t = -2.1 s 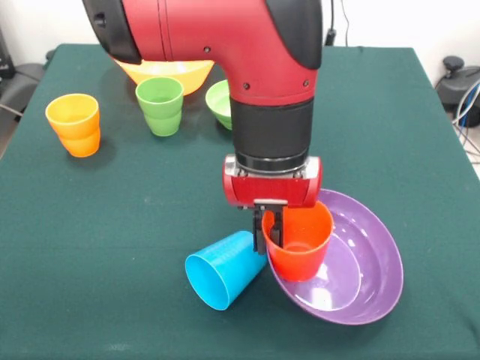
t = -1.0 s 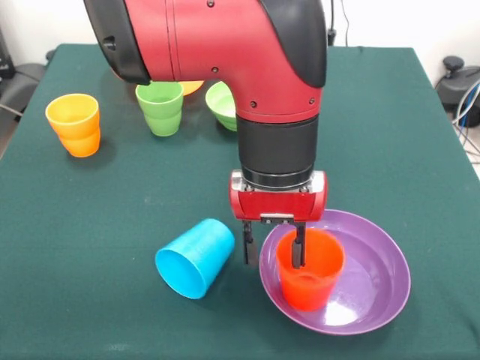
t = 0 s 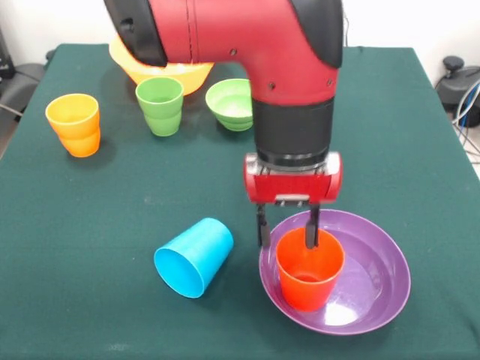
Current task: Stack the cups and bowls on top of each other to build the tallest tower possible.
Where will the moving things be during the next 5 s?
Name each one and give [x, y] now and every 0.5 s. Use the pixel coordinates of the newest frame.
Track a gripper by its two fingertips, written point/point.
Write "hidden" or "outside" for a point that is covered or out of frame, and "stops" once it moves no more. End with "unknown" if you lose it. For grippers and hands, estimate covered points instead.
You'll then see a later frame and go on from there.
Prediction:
blue cup: [193, 257] [209, 266] [223, 273] [224, 273] [222, 272] [217, 270] stops
gripper: [313, 241]/[278, 241] [346, 184]/[309, 185] [378, 119]/[338, 122] [374, 105]/[340, 110] [381, 87]/[351, 92] [379, 77]/[351, 82] [346, 85]/[318, 89] [299, 95]/[271, 98] [279, 109]/[252, 111] [289, 119]/[262, 121] [303, 124]/[276, 126]

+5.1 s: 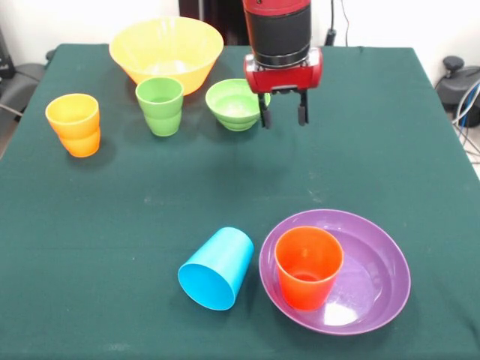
gripper: [301, 124]/[274, 126] [279, 99]/[251, 101] [268, 74]/[239, 74] [277, 75]/[249, 75] [291, 91]/[264, 93] [290, 101]/[264, 103] [283, 103]/[258, 104] [278, 103]/[258, 104] [267, 106]/[267, 106] [268, 108]/[268, 108] [266, 87]/[266, 87]

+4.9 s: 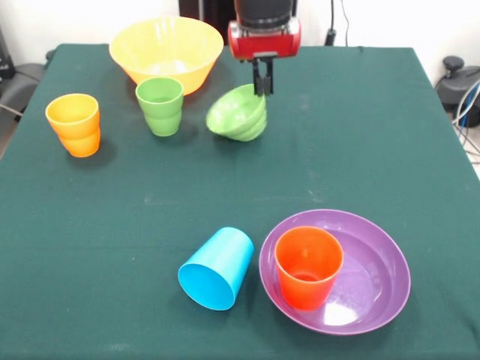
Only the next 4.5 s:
small green bowl: [239, 114] [248, 96] [335, 144] [356, 123] [355, 102] [331, 90] [299, 97] [292, 113] [291, 122] [290, 121]
gripper: [267, 95]/[267, 95] [262, 64]/[262, 64] [289, 34]/[289, 34] [361, 21]/[361, 21] [456, 8]/[456, 8] [416, 44]/[416, 44] [395, 62]/[395, 62] [390, 70]/[390, 70] [367, 71]/[367, 71] [357, 71]/[357, 71]

